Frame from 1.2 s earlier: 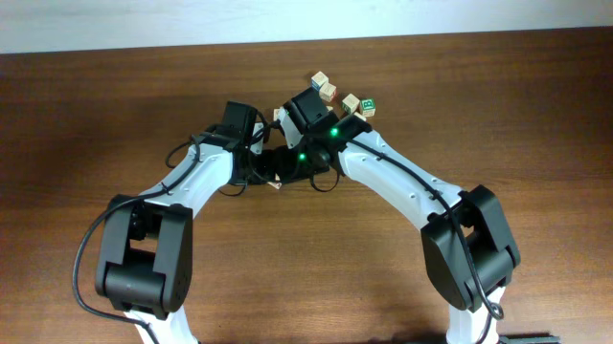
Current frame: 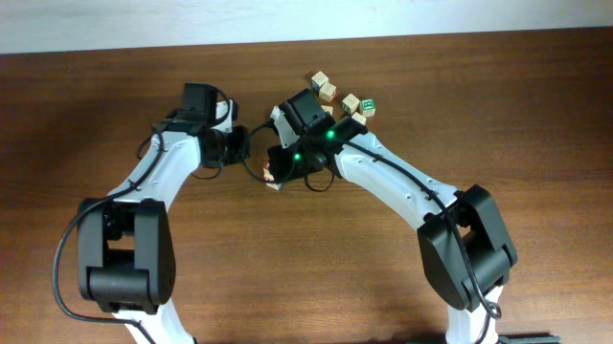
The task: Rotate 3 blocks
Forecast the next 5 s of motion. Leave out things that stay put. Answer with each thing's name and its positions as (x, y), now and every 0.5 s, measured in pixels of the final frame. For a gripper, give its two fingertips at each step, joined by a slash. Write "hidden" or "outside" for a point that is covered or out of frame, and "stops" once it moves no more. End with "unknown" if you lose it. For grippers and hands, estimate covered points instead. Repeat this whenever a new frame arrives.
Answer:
robot's left gripper: (248, 152)/(248, 152) (239, 147)/(239, 147) (176, 122)/(224, 113) (160, 136)/(212, 126) (160, 136)/(212, 126) (160, 136)/(212, 126) (160, 136)/(212, 126) (160, 136)/(212, 126) (160, 136)/(212, 126) (160, 136)/(212, 126) (144, 120)/(199, 110)
robot's right gripper: (270, 171)/(271, 171) (269, 167)/(269, 167) (331, 118)/(369, 110) (410, 129)/(465, 126) (424, 120)/(483, 118) (472, 163)/(533, 169) (447, 206)/(499, 209) (439, 206)/(489, 207) stops

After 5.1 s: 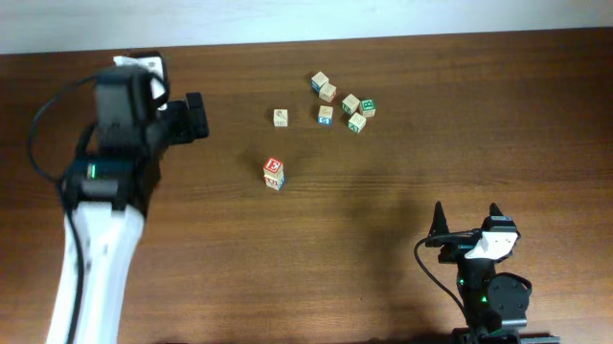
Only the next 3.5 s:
robot's left gripper: (137, 104)/(194, 100) (138, 176)/(198, 187) (154, 213)/(209, 220) (150, 218)/(205, 222) stops

